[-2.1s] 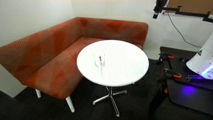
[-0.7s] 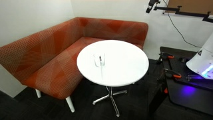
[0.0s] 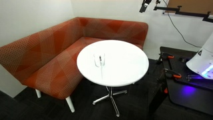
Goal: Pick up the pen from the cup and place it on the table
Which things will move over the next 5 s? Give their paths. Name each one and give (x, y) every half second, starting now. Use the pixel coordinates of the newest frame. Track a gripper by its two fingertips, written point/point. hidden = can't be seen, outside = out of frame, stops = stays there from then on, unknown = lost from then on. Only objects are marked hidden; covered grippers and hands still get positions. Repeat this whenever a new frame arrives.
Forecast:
gripper: (140, 12)/(142, 12) (136, 12)/(136, 12) (131, 15)/(129, 16) (129, 18)/(127, 20) (127, 19)/(126, 20) (123, 19)/(124, 19) (121, 19)/(126, 16) (120, 17)/(131, 13) (120, 19)/(133, 15) (119, 20)/(132, 17) (117, 22)/(131, 20)

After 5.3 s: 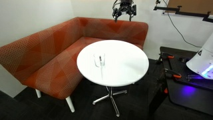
gripper: (116, 22)/(129, 21) (109, 25)/(121, 25) (104, 30)/(116, 31) (101, 36)/(113, 37) (102, 42)/(114, 42) (102, 42)/(114, 42) (101, 45)/(113, 46) (96, 49)/(108, 50) (97, 51)/(106, 52) (97, 53)/(107, 54) (98, 57)/(107, 58)

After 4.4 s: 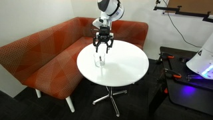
orange and black pen: (101, 61) (101, 61) (101, 61) (100, 58) (100, 55) (100, 51) (106, 47) (111, 43) (115, 42) (115, 41) (114, 39)
gripper: (97, 52)/(107, 53) (98, 57)/(107, 57) (100, 59)/(103, 59) (100, 59)/(102, 59) (99, 57)/(100, 57) (98, 51)/(99, 51) (102, 44)/(104, 44) (109, 40)/(111, 40) (111, 39)/(112, 39) (110, 38)/(111, 39) (106, 35)/(106, 36)

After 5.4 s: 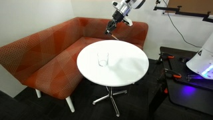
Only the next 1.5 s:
orange and black pen: (114, 37) (115, 42) (117, 48) (118, 53)
gripper: (106, 34)/(106, 34) (109, 38)/(109, 38) (109, 36)/(109, 38) (110, 31)/(108, 36)

